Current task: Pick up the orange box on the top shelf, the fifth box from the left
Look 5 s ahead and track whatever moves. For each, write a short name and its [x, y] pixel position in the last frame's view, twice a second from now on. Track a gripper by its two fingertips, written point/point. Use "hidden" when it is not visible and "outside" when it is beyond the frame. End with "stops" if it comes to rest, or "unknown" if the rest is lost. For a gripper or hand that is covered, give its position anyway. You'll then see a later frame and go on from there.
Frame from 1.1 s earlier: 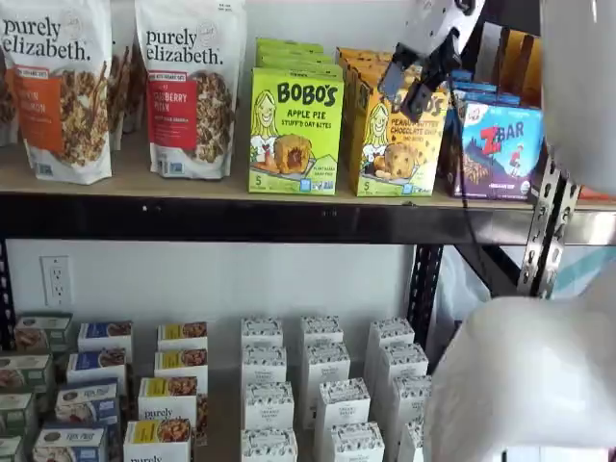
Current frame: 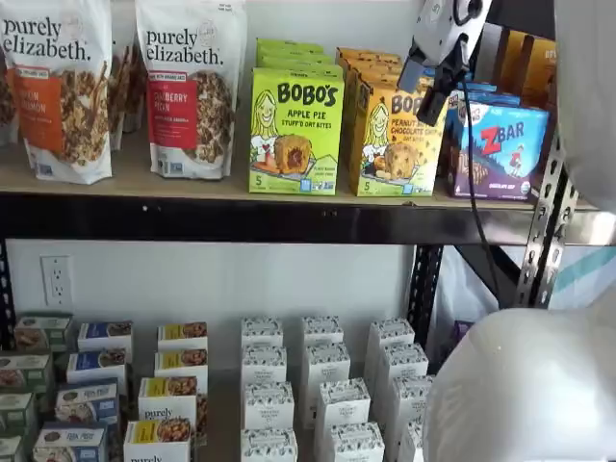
robot gripper: [425, 122]/[405, 90] [423, 110]/[404, 78] [421, 96]/[402, 67] [417, 97]/[398, 72] [413, 110]/[394, 84] [413, 118]/[395, 91] [411, 122]/[395, 95] [410, 123]/[395, 96] [408, 124]/[396, 98] [407, 125]/[396, 101] [405, 125]/[396, 104]

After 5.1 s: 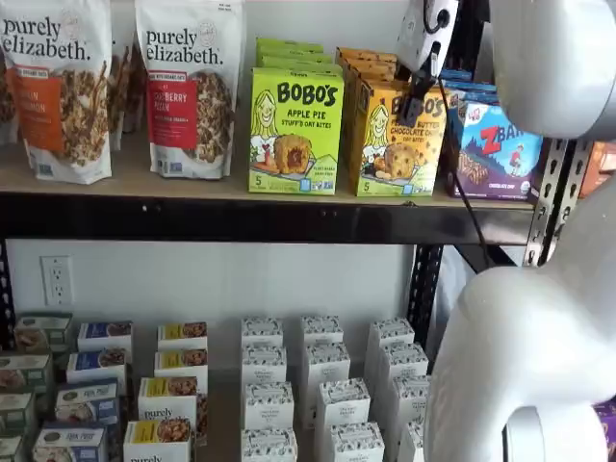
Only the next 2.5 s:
orange Bobo's peanut butter chocolate chip box: [398, 138] [398, 138] [404, 133] [415, 134] [431, 152] [440, 168]
robot gripper: [405, 125]/[397, 105] [404, 124]/[397, 106] [409, 120]/[401, 101] [420, 121]/[411, 102] [439, 140]/[427, 118] [449, 157]/[437, 133]

